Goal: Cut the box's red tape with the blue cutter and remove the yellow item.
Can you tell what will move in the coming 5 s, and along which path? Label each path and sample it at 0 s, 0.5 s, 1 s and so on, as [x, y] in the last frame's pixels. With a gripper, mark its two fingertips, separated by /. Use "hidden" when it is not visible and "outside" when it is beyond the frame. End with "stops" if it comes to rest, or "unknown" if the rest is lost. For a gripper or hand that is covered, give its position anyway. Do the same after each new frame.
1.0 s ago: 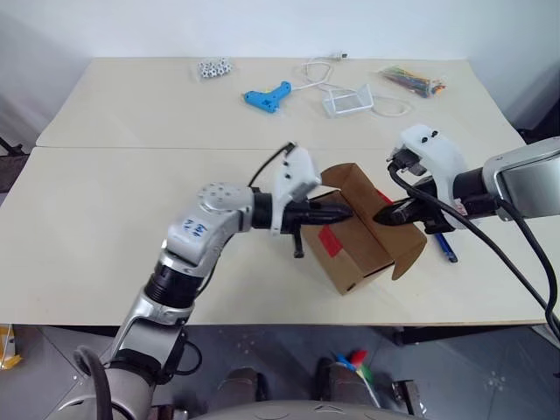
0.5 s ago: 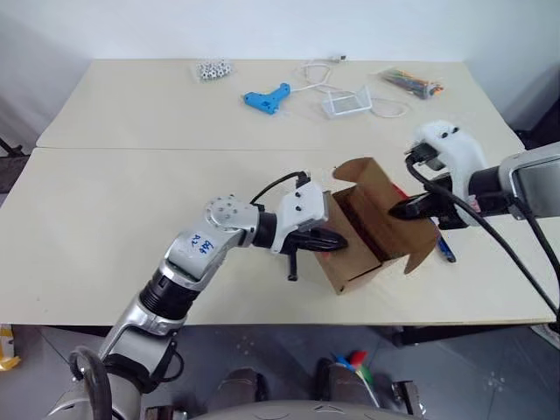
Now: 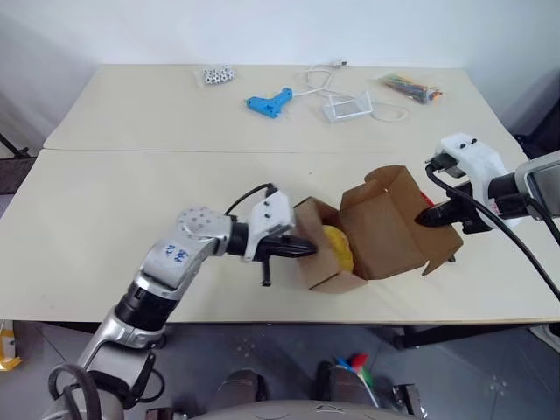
cardboard box with red tape: [371, 233] [362, 239] [352, 243] [355, 239] [355, 239] [355, 239] [354, 236] [352, 232] [349, 229] stops
yellow plush toy: [333, 250] [325, 257] [317, 259] [311, 260] [311, 260] [311, 260] [320, 240] [335, 206] [308, 185] [150, 213] [127, 215]
left gripper: [317, 250]/[314, 246] [288, 259]/[284, 252] [282, 251]/[277, 241] [226, 264]/[216, 241] [180, 292]/[168, 260] [295, 262]/[288, 237] [326, 237]/[321, 218] [338, 202]/[333, 189] [309, 180]/[303, 174] [152, 210]/[139, 206] [133, 215]/[99, 205]
right gripper: [415, 219]/[417, 222] [403, 226]/[404, 229] [386, 233]/[387, 236] [395, 210]/[394, 232] [424, 211]/[416, 269] [449, 235]/[438, 296] [444, 237]/[429, 299] [438, 232]/[420, 292] [417, 226]/[398, 284] [348, 217]/[340, 275] [342, 214]/[335, 270]

